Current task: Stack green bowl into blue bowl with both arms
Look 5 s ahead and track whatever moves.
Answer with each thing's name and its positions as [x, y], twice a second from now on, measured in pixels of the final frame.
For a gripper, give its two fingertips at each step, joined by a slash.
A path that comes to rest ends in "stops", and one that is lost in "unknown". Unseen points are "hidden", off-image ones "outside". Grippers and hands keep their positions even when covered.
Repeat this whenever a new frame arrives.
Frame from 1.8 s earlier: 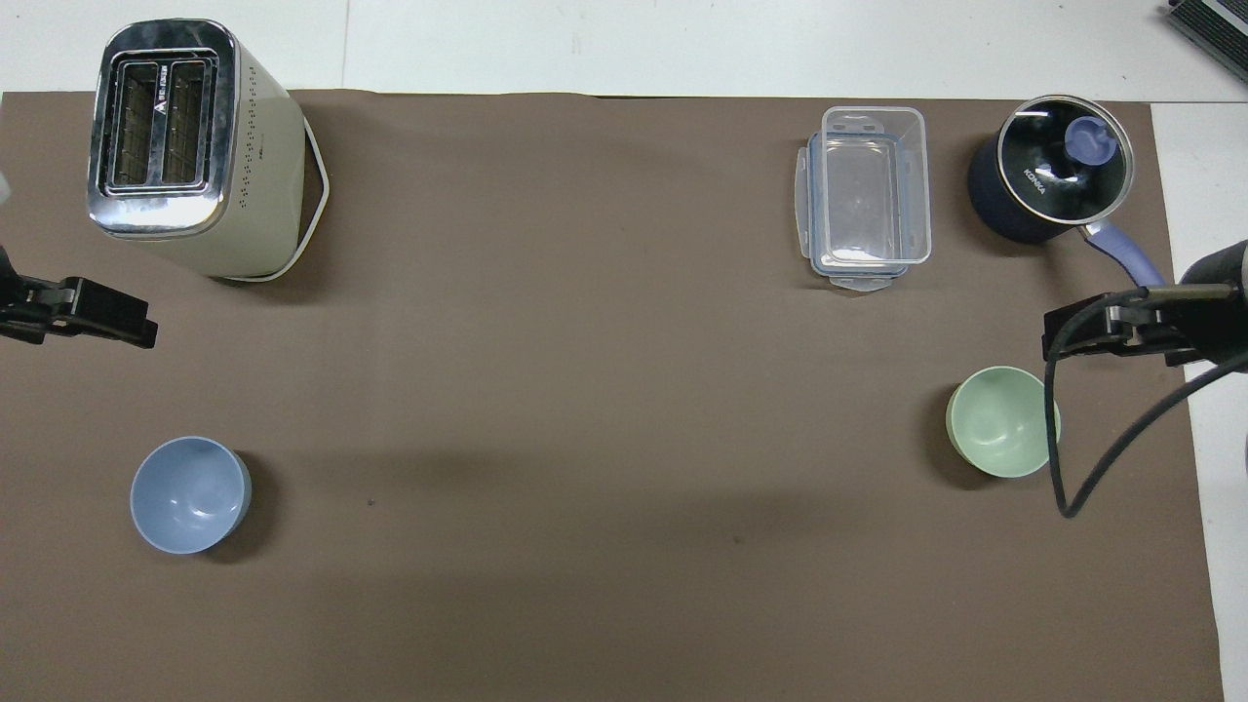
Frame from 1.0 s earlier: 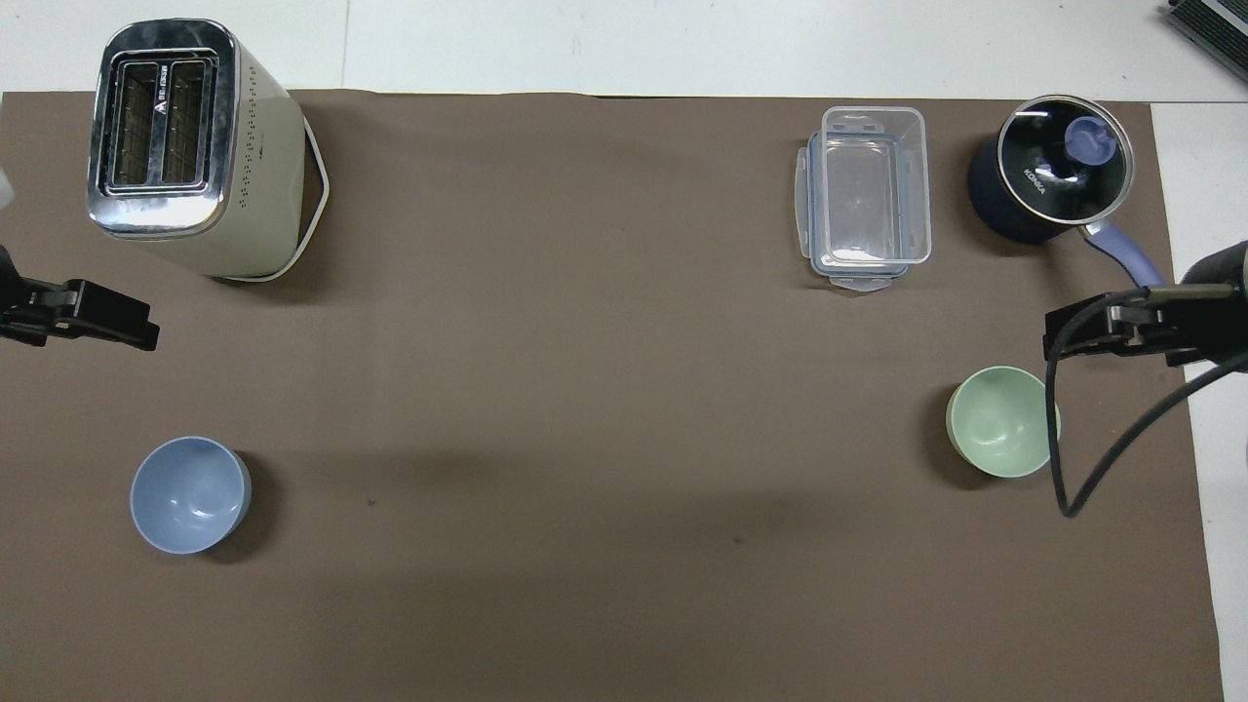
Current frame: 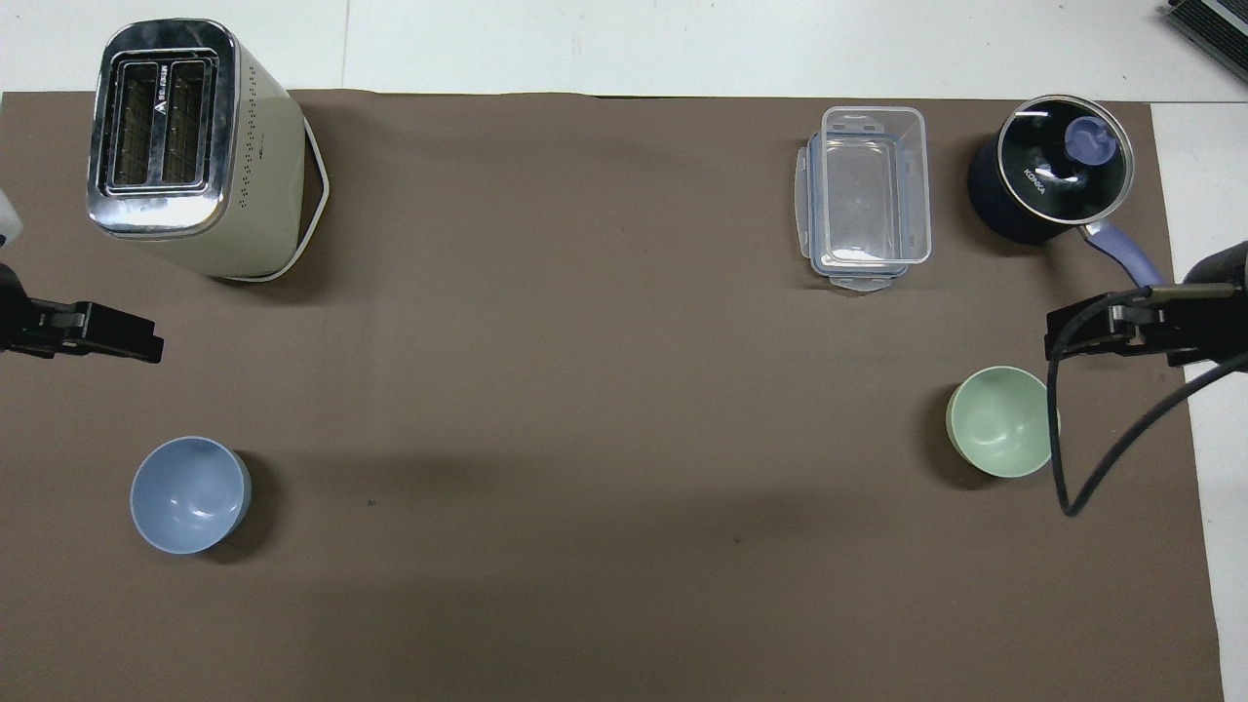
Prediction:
blue bowl: [189, 495] [189, 495] [189, 495] [189, 495] [192, 496] [202, 498] [179, 470] [219, 435] [378, 414] [517, 449] [542, 453]
robot's left gripper: [150, 347]/[49, 345] [139, 369]/[44, 361] [117, 401]/[33, 384] [113, 443]/[40, 417] [162, 487]/[98, 464] [159, 496]/[146, 491] [108, 466]/[105, 465] [159, 421]/[156, 421] [318, 409]/[314, 409] [466, 446]/[462, 446] [518, 453]/[497, 452]
robot's right gripper: [1171, 352]/[1054, 347] [1172, 352]/[1055, 347] [1172, 352]/[1055, 347] [1174, 352]/[1057, 347] [1177, 352]/[1060, 347] [1177, 352]/[1061, 347] [1180, 352]/[1063, 346] [1187, 352]/[1070, 345] [1187, 351]/[1070, 346] [1197, 352]/[1080, 345] [1204, 344]/[1087, 338]

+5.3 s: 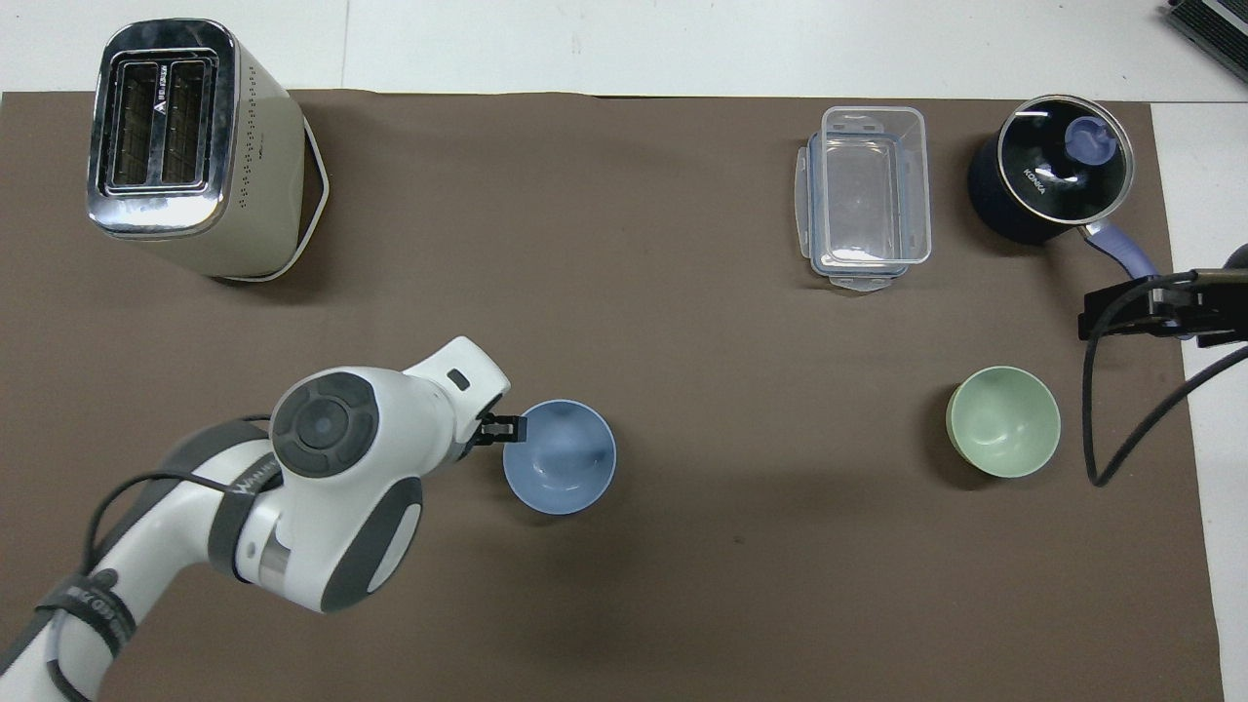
green bowl: [1002, 421] [1002, 421] [1002, 421] [1002, 421] [1001, 419] [987, 402] [970, 407] [865, 431] [697, 458] [589, 481] [560, 474]
robot's left gripper: [504, 422]/[442, 422] [386, 356]/[308, 357] [258, 338]/[173, 335] [180, 341]/[90, 331] [161, 339]/[64, 329] [146, 333]/[42, 323] stops
robot's right gripper: [1202, 332]/[1089, 326] [1186, 331]/[1088, 325] [1122, 362]/[1043, 357] [1091, 390]/[1020, 386] [1074, 402]/[1011, 399] [1037, 400]/[1029, 400] [1042, 403]/[1038, 403] [932, 424]/[929, 425] [757, 453]/[753, 453] [648, 478]/[645, 478] [617, 470]/[614, 470]

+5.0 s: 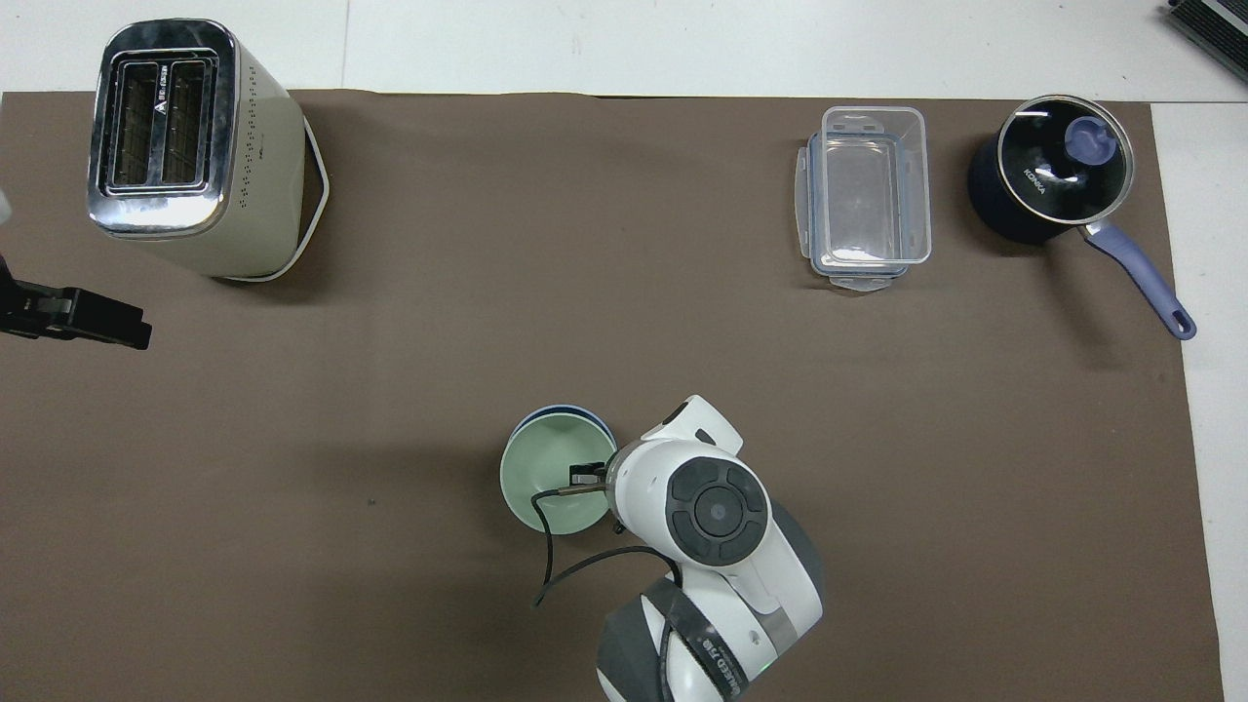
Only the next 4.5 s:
robot's right gripper: [617, 470]/[614, 470] [616, 460]/[612, 460] [618, 453]/[614, 453] [652, 437]/[590, 437] [789, 390]/[706, 378] [1025, 329]/[920, 317] [1144, 313]/[1022, 302] [1148, 343]/[1027, 330] [1160, 346]/[1042, 329] [1147, 331]/[1031, 315]

